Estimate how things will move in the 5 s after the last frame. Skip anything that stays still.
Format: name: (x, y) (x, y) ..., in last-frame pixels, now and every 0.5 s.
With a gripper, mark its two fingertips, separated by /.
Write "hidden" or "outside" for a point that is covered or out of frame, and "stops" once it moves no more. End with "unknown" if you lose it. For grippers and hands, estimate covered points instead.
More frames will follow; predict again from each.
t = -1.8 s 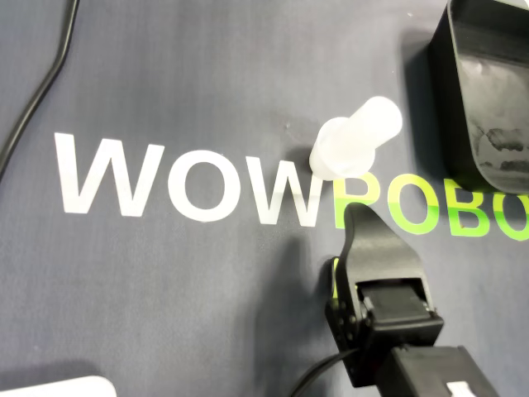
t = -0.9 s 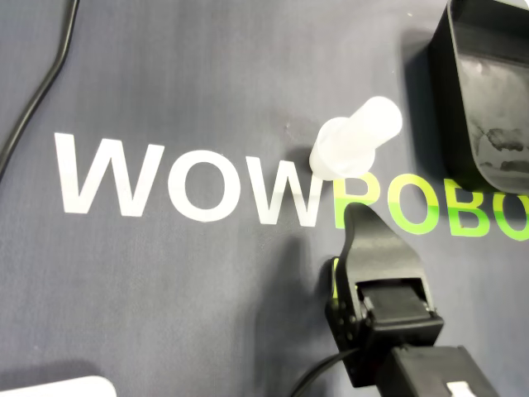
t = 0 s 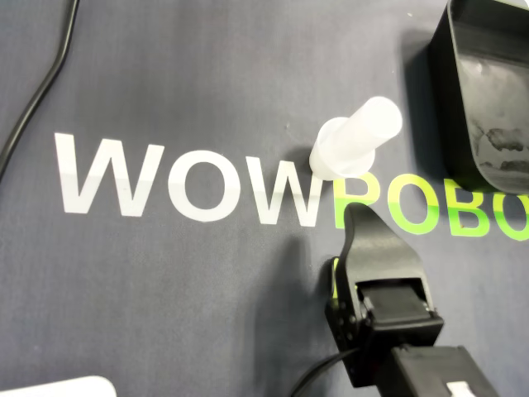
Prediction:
gripper: (331, 231)/(328, 262) (331, 231)/(328, 262) (331, 231)/(328, 262) (331, 231)/(328, 262) (330, 226)/(329, 257) (364, 135)/(374, 165) (399, 71)/(445, 84) (362, 155)/(407, 160) (393, 108)/(445, 114) (434, 32)/(492, 42) (370, 107)/(415, 114)

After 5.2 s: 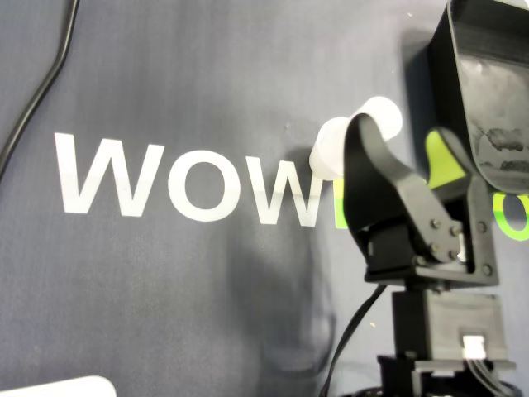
white plastic tube: (363, 134) (363, 134) (363, 134) (363, 134) (365, 135) (369, 139) (382, 131) (438, 85) hidden hidden hidden
gripper: (354, 123)/(398, 129) (336, 125)/(376, 130) (320, 113)/(357, 117) (323, 115)/(350, 118) (328, 112)/(347, 113) (340, 113)/(346, 114) (342, 105)/(348, 106) (387, 60)/(394, 62) outside outside outside

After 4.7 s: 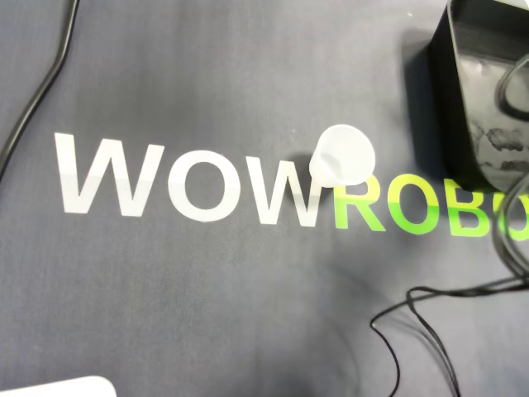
white plastic tube: hidden hidden hidden (514, 33) (478, 65) (417, 118) (404, 112) (404, 99) (392, 108) (371, 130) (365, 136)
gripper: outside outside outside outside (429, 41)/(434, 45) (363, 89)/(370, 90) (371, 58)/(379, 58) (371, 63)/(378, 64) (358, 74)/(364, 74) (346, 91)/(354, 92) (350, 68)/(370, 70)

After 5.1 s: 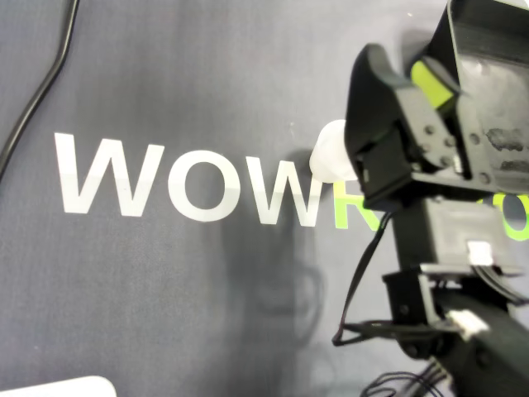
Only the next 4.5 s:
gripper: (363, 54)/(384, 57) (393, 72)/(402, 88) (356, 187)/(352, 216) (343, 231)/(340, 261) (340, 238)/(335, 268) stops

